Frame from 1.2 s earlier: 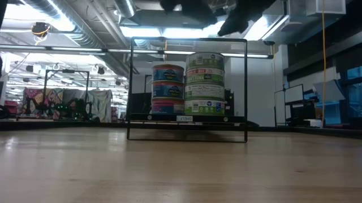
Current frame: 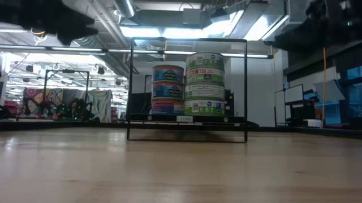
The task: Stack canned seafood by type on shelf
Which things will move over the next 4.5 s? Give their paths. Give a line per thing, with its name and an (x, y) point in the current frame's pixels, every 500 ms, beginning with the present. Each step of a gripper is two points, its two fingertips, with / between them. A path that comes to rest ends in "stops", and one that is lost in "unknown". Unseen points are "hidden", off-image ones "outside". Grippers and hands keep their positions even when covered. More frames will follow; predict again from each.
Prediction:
robot's left gripper: (100, 26)/(96, 17) (97, 49)/(91, 39) (93, 51)/(82, 44) (94, 46)/(82, 42) stops
robot's right gripper: (276, 30)/(274, 36) (275, 68)/(274, 74) (277, 79)/(276, 84) (278, 83)/(276, 85) (278, 82)/(275, 85) (280, 55)/(277, 60) (281, 50)/(278, 55) stops

